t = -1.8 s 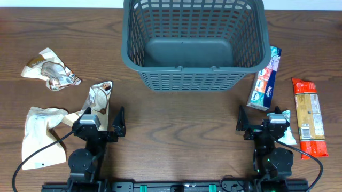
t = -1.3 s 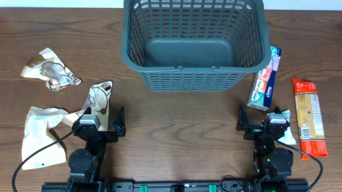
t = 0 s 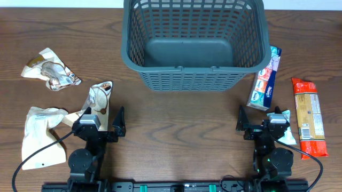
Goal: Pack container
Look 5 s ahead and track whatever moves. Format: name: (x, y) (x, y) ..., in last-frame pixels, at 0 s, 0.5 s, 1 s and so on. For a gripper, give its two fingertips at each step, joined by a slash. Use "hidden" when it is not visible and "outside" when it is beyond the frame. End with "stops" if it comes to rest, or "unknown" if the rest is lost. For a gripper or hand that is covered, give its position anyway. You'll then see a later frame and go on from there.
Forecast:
left gripper: (89, 107)/(122, 107) (89, 107)/(122, 107) (89, 107)/(122, 107) (89, 107)/(122, 107) (89, 107)/(122, 107) (86, 106)/(119, 104) (82, 104)/(116, 100) (79, 89)/(114, 86) (73, 87)/(109, 83) stops
right gripper: (241, 106)/(277, 107) (241, 106)/(277, 107) (241, 106)/(277, 107) (241, 106)/(277, 107) (241, 106)/(277, 107) (258, 95)/(295, 97) (274, 85)/(313, 87) (292, 64)/(333, 48) (289, 57)/(328, 35) (280, 52)/(313, 44) (271, 50)/(298, 55)

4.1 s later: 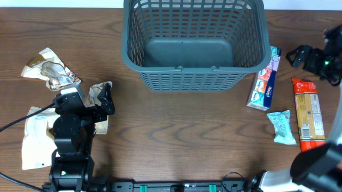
multicolour Kleenex tissue pack: (265, 78) (265, 78) (265, 78) (265, 78) (265, 78) (270, 69) (276, 57) (295, 22) (250, 14) (209, 32) (196, 53)
right gripper: (287, 57)/(326, 34) (278, 51)/(309, 46) (270, 52)/(296, 57) (263, 62)/(288, 67) (258, 70)/(279, 74) (265, 61)/(282, 65) (271, 50)/(287, 54) (290, 17)/(308, 20) (247, 15)/(260, 9) (206, 39)/(214, 25) (198, 52)/(203, 34)

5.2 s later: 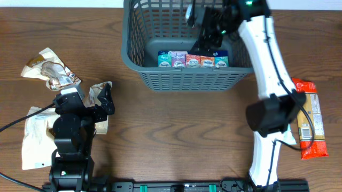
right gripper: (197, 52)/(202, 33) (243, 54)/(264, 37) (289, 55)/(326, 40) (252, 132)/(284, 106) (271, 111)/(296, 84) (275, 106)/(297, 85) (273, 107)/(294, 96) (269, 115)/(291, 106) (264, 124)/(289, 109) (275, 118)/(295, 107) (274, 117)/(294, 111)

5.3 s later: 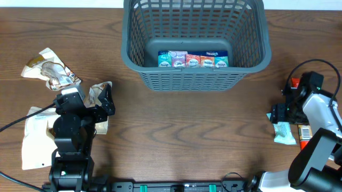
small teal packet: (282, 127) (281, 127) (281, 125) (287, 101) (298, 40) (230, 27) (201, 50) (187, 79) stops
right gripper: (271, 117)/(292, 115) (269, 119)/(289, 119) (274, 116)/(287, 117) (282, 94)/(294, 94) (292, 39)/(304, 37) (228, 29)/(235, 20) (201, 40)/(210, 32) (188, 54)/(201, 49) (279, 57)/(296, 47) (309, 72)/(339, 59) (279, 125)/(311, 101)

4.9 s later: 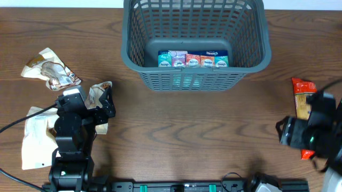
orange spaghetti pack: (309, 118) (309, 118) (309, 118) (309, 118) (309, 118) (309, 118) (309, 116) (304, 105) (318, 32) (228, 14) (195, 41)
right gripper: (277, 127)/(310, 102) (286, 118)/(313, 96) (297, 109)/(324, 104) (301, 103)/(327, 100) (300, 111)/(326, 109) (297, 114)/(322, 112) (302, 113)/(321, 112) (300, 101)/(316, 101) (312, 39)/(329, 37) (236, 24)/(246, 12) (201, 48)/(208, 34)

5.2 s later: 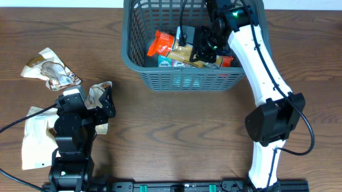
multicolour Kleenex tissue pack: (193, 60) (194, 53) (194, 47) stops
orange spaghetti pack: (190, 54) (189, 60) (189, 66) stops
cream and brown snack pouch: (93, 110) (93, 110) (93, 110) (93, 110) (93, 110) (93, 110) (93, 110) (93, 105) (90, 85) (87, 66) (85, 54)
left gripper: (74, 88)/(110, 86) (70, 87)/(103, 88) (62, 86)/(92, 87) (57, 88)/(83, 84) (59, 82)/(87, 77) (66, 87)/(93, 84) (77, 100)/(102, 99) (84, 96)/(103, 96) (80, 79)/(98, 79) (77, 62)/(93, 61) (75, 52)/(90, 51)
right gripper: (193, 60)/(200, 47) (233, 33)/(246, 33) (275, 17)/(298, 20) (278, 53)/(307, 36) (260, 76)/(286, 52) (256, 80)/(282, 54) stops

